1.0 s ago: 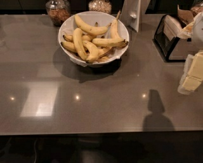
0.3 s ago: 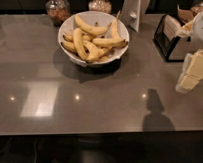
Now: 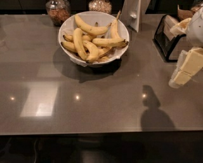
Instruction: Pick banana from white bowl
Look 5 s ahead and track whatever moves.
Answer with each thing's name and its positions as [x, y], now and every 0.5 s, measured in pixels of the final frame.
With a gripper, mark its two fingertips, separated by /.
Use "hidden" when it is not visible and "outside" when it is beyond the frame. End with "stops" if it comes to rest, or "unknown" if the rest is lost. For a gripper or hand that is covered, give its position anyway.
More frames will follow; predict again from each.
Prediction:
yellow banana: [108, 42] [108, 42] [108, 42] [108, 42] [108, 42] [108, 42] [108, 42] [108, 42] [108, 42] [107, 41] [106, 37]
robot gripper: [173, 85]/[171, 31] [153, 72]/[151, 20] [132, 60]/[130, 11] [130, 60]/[126, 11] [123, 57]/[116, 15] [115, 53]/[108, 22] [109, 48]/[105, 30] [108, 49]/[104, 33] [108, 48]/[104, 36] [106, 48]/[103, 35] [101, 46]/[101, 31]

